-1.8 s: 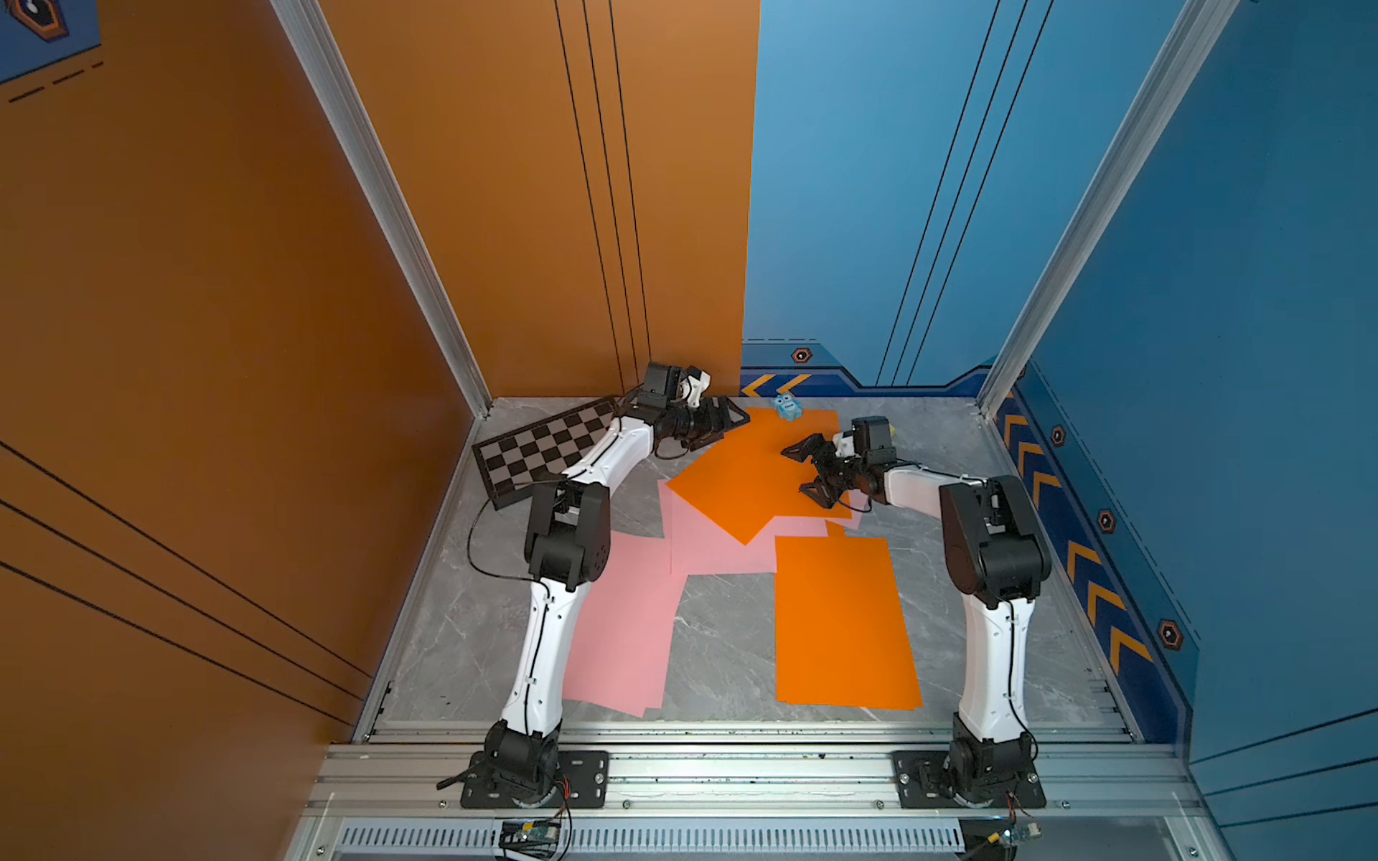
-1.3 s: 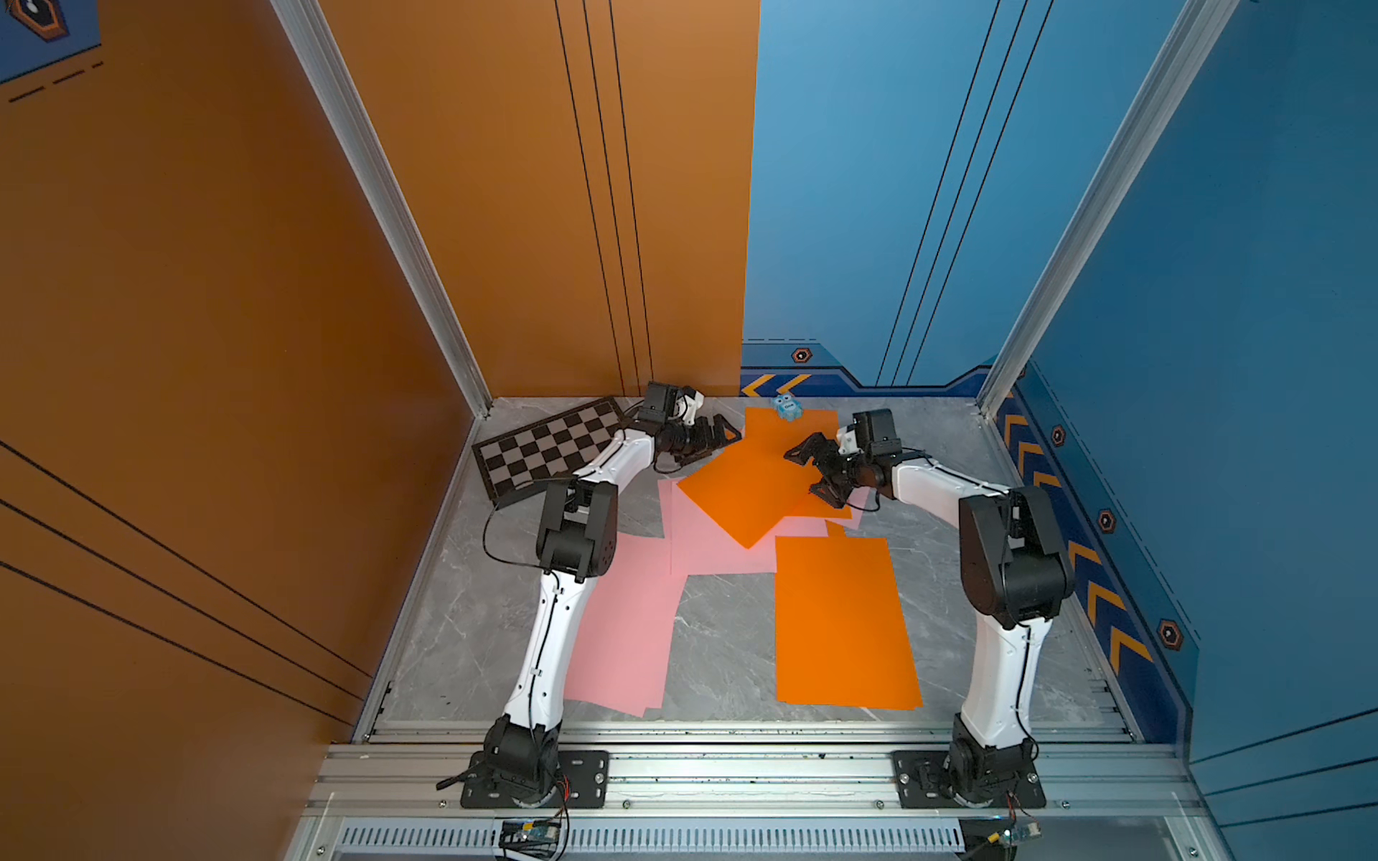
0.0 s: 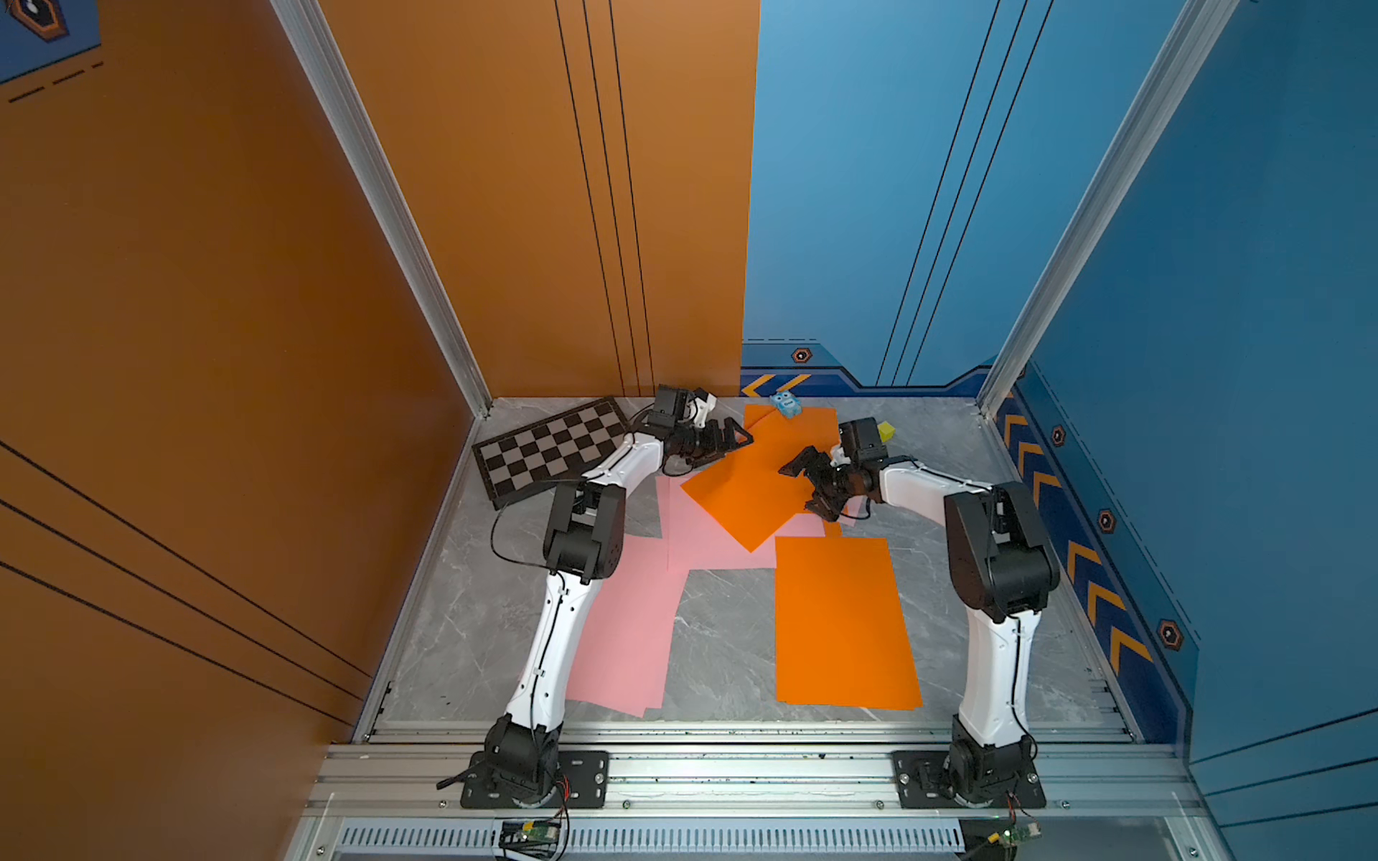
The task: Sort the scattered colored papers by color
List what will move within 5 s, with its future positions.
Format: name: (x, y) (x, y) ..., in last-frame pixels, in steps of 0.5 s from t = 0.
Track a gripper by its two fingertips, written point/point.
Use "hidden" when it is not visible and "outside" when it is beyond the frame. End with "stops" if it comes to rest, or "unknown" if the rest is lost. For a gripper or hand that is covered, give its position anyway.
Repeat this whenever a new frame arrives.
robot's left gripper: (726, 454)/(753, 440) (734, 459)/(759, 445) (732, 458)/(752, 443) (731, 453)/(746, 440) (736, 431)/(745, 423) (735, 435)/(749, 421) (752, 446)/(770, 429) (728, 443)/(749, 425) (715, 459)/(738, 444) stops
robot's right gripper: (781, 472)/(805, 505) (769, 456)/(790, 490) (765, 449)/(782, 485) (764, 455)/(782, 489) (764, 455)/(782, 489) (763, 453)/(776, 490) (762, 449)/(772, 486) (773, 459)/(798, 491) (776, 490)/(806, 522) (773, 489)/(802, 522) (769, 479)/(789, 505)

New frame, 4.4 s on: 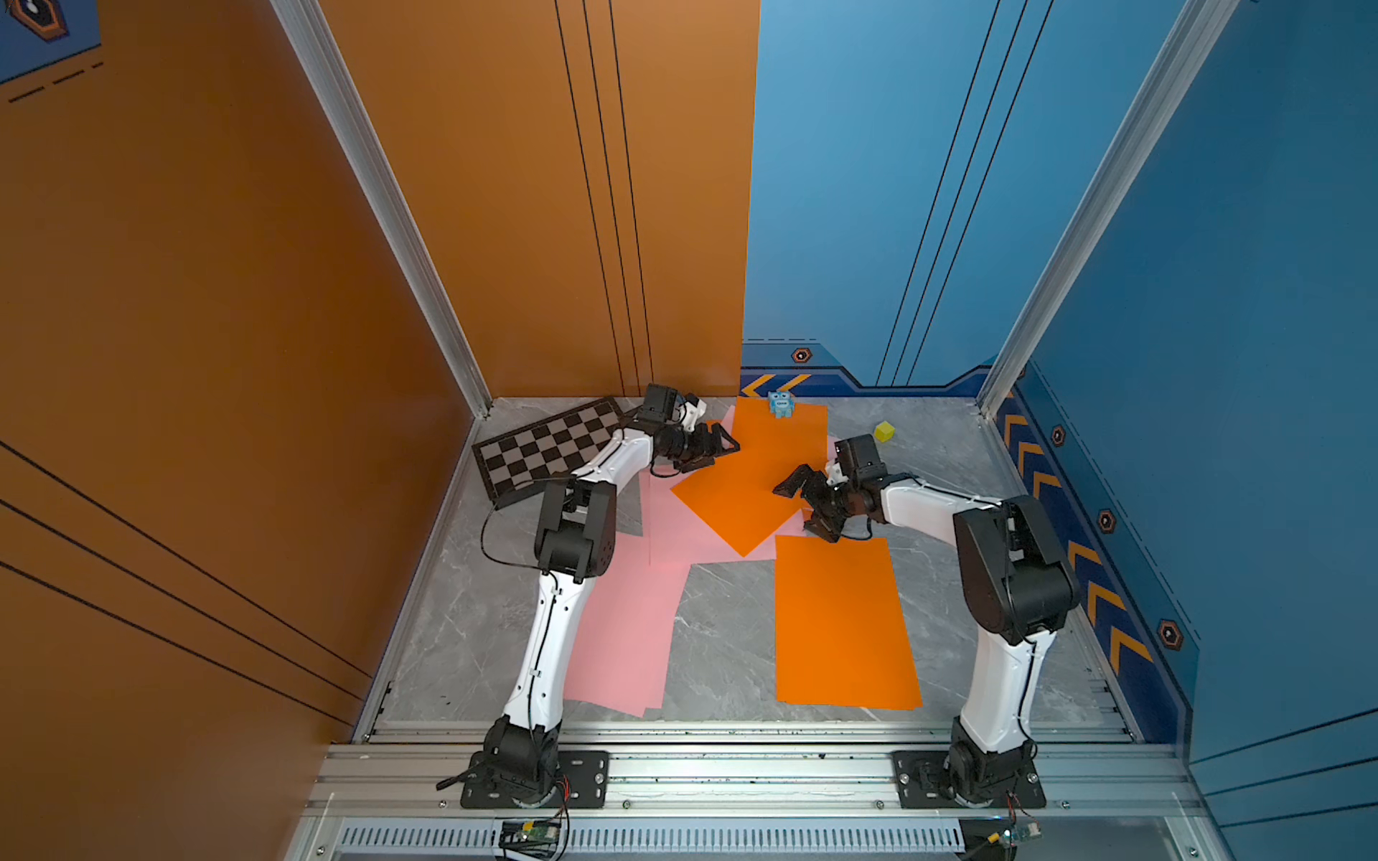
orange paper sheet: (749, 484) (754, 486) (758, 487) (762, 489) (762, 489) (762, 483) (765, 476) (769, 466) (775, 457) (787, 478) (792, 497)
orange paper sheet: (782, 454) (782, 454) (783, 454) (784, 454) (784, 454) (784, 450) (784, 448) (784, 448) (785, 449) (797, 460) (797, 484)
robot's left gripper: (715, 462)/(740, 449) (722, 464)/(748, 452) (726, 465)/(750, 453) (726, 466)/(750, 453) (726, 466)/(751, 453) (726, 466)/(751, 453) (727, 466)/(751, 453) (727, 466)/(751, 453) (721, 456)/(750, 438) (721, 443)/(753, 423) (731, 490)/(763, 467)
robot's right gripper: (775, 491)/(804, 525) (766, 476)/(791, 508) (775, 474)/(799, 505) (809, 476)/(835, 506) (798, 487)/(821, 515) (791, 475)/(811, 504) (787, 472)/(799, 496) (798, 492)/(798, 493) (797, 448)/(797, 449) (819, 479)/(820, 480) (830, 504)/(830, 505)

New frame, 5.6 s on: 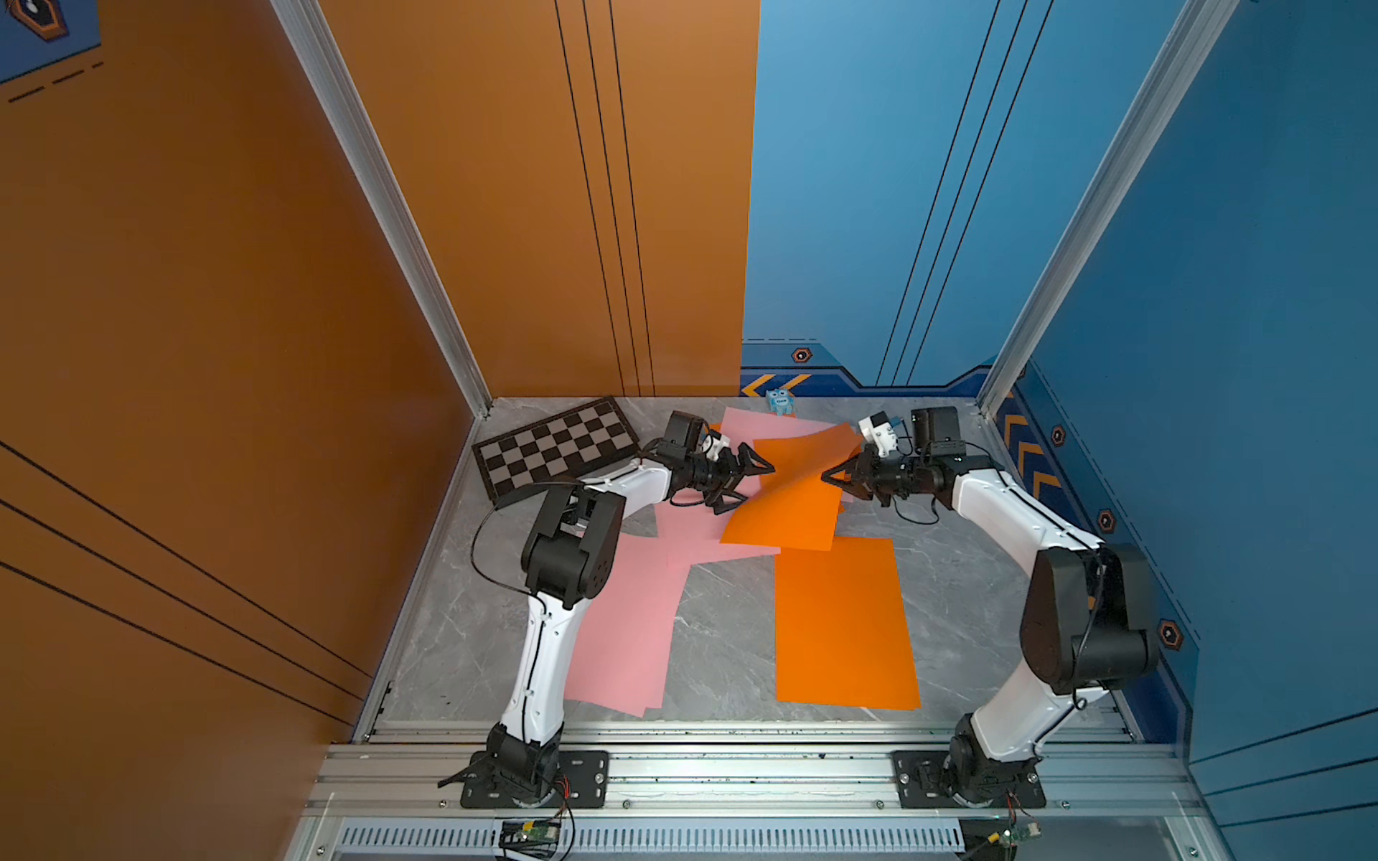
orange paper sheet: (790, 486) (794, 493) (805, 494) (806, 496) (803, 498) (801, 498) (809, 493) (825, 485) (846, 501) (869, 596) (850, 617)
orange paper sheet: (799, 486) (803, 488) (810, 490) (813, 488) (815, 486) (816, 484) (821, 481) (833, 475) stops
robot's left gripper: (751, 500)/(774, 470) (764, 479)/(775, 444) (768, 469)/(772, 450) (766, 472)/(770, 452) (760, 464)/(764, 442) (762, 459)/(765, 444) (765, 451)/(766, 450) (768, 444)/(768, 443) (849, 471)/(849, 470) (810, 603)/(811, 603) (804, 605)/(804, 605)
robot's right gripper: (823, 477)/(824, 477) (833, 466)/(834, 467) (839, 470)/(840, 471) (846, 471)/(847, 471) (846, 475)/(846, 476) (845, 481)/(846, 482) (837, 470)/(857, 489) (868, 469)/(897, 499) (915, 480)/(945, 519) (932, 483)/(960, 524) (930, 485)/(957, 526)

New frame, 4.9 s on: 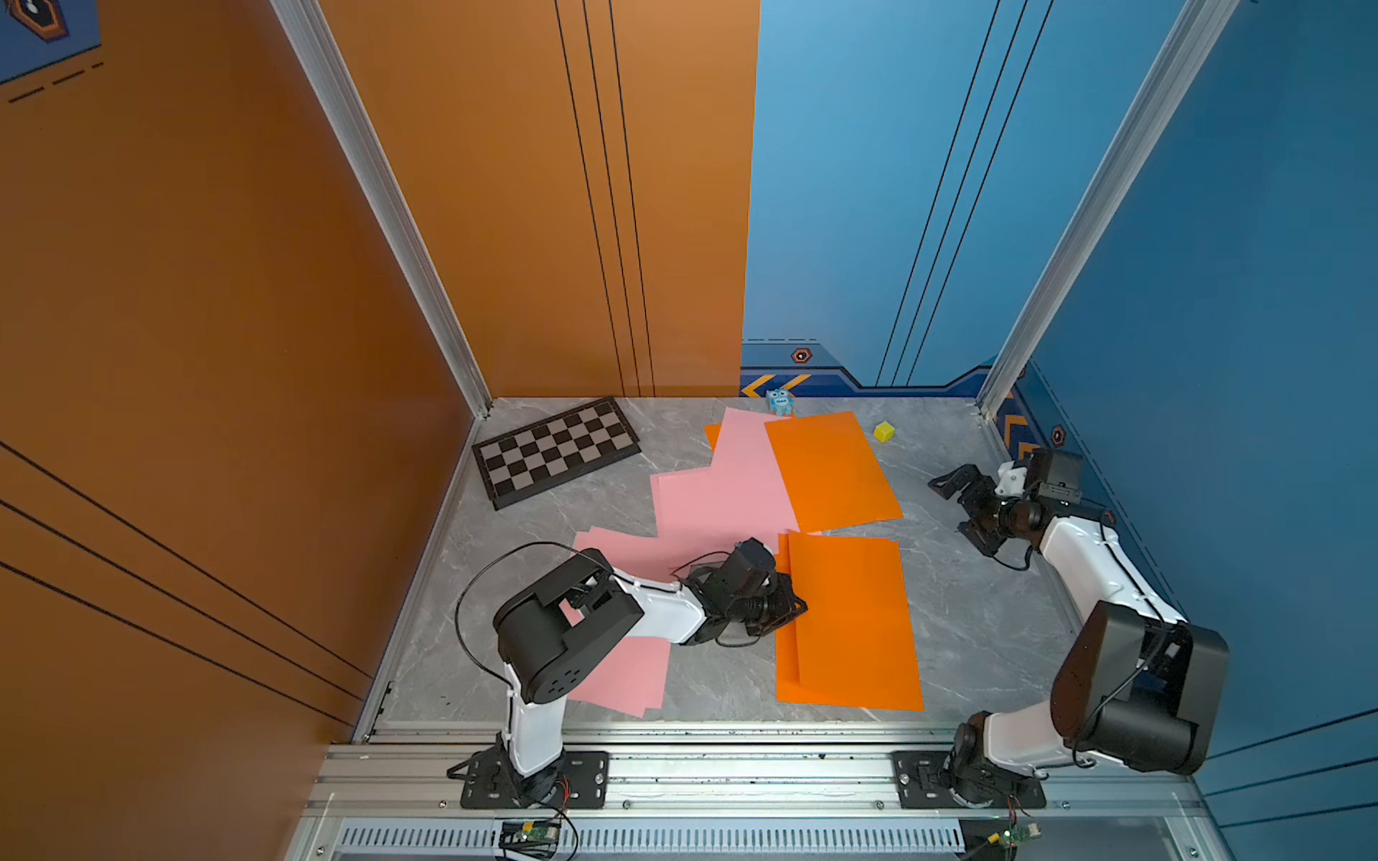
robot's left gripper: (805, 608)/(806, 607) (801, 604)/(802, 604) (773, 599)/(816, 577) (751, 517)/(793, 496) (766, 487)/(798, 461) (774, 481)/(803, 451) (776, 480)/(802, 448) (775, 477)/(799, 445) (775, 477)/(799, 444) (768, 476)/(790, 442) (751, 453)/(773, 421)
robot's right gripper: (931, 483)/(958, 525) (920, 486)/(948, 526) (906, 490)/(935, 529) (881, 461)/(913, 494) (866, 444)/(896, 470) (853, 445)/(880, 471) (838, 448)/(856, 474) (840, 464)/(848, 482) (853, 461)/(854, 463) (849, 433)/(850, 434) (841, 427)/(842, 427)

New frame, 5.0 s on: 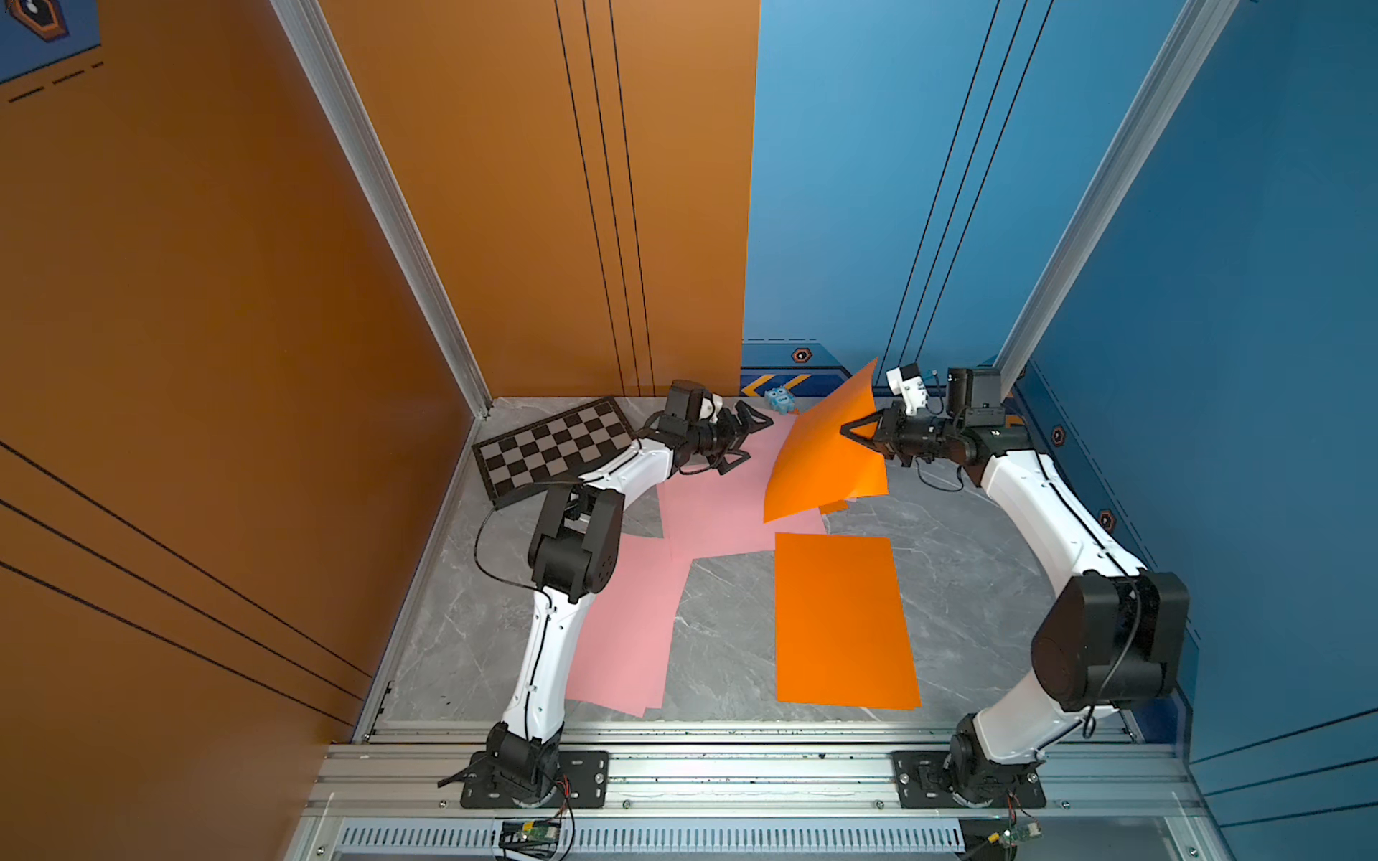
orange paper sheet: (829, 452) (840, 486) (859, 456) (862, 446) (860, 442) (837, 464) (835, 508) (831, 502) (816, 497) (878, 551) (871, 605)
robot's left gripper: (751, 455)/(773, 423) (774, 490)/(786, 452) (811, 471)/(803, 428) (815, 473)/(807, 433) (813, 479)/(805, 439) (815, 471)/(806, 432) (790, 458)/(787, 444) (799, 450)/(799, 449) (847, 492)/(848, 491) (878, 536)/(880, 536) (820, 594)/(821, 594)
robot's right gripper: (842, 430)/(842, 431) (861, 453)/(862, 454) (875, 442)/(876, 443) (873, 451)/(874, 451) (880, 418)/(880, 418) (861, 436)/(861, 437) (863, 486)/(863, 486) (864, 482)/(880, 501) (911, 460)/(927, 492) (983, 459)/(989, 505) (975, 457)/(982, 502)

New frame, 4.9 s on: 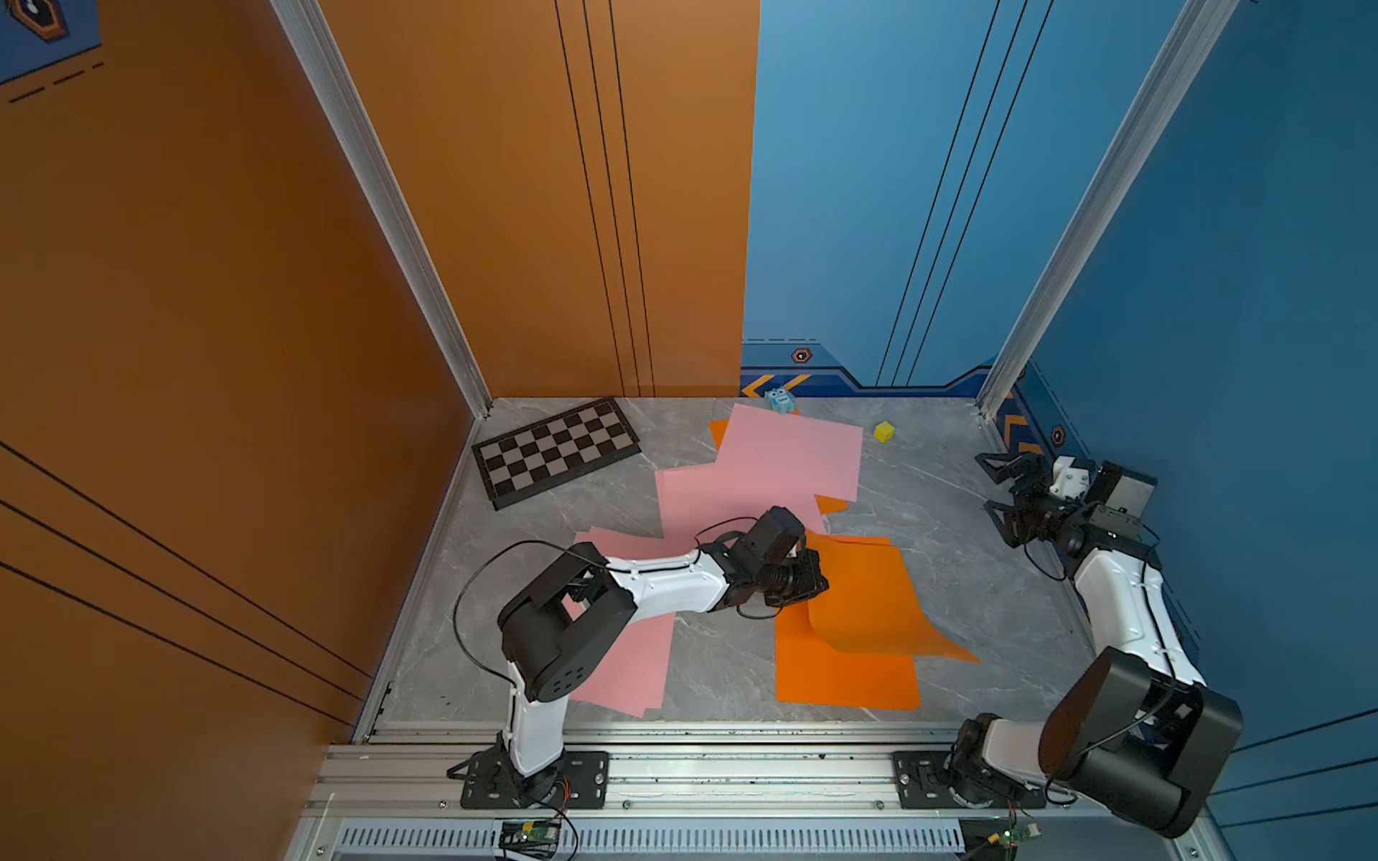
orange paper sheet: (874, 603) (859, 616) stops
robot's left gripper: (827, 585)/(828, 584) (818, 579)/(819, 579) (812, 572)/(813, 572) (802, 576)/(825, 567) (750, 554)/(798, 544) (714, 493)/(757, 477) (722, 443)/(759, 432) (715, 439)/(751, 430) (715, 437)/(749, 425) (726, 439)/(755, 422) (728, 438)/(753, 419)
robot's right gripper: (979, 457)/(986, 502) (958, 457)/(968, 501) (946, 457)/(958, 500) (938, 459)/(951, 500) (895, 474)/(915, 512) (849, 463)/(879, 494) (834, 441)/(868, 467) (832, 434)/(866, 458) (826, 431)/(858, 455) (808, 428)/(837, 455) (812, 441)/(824, 454)

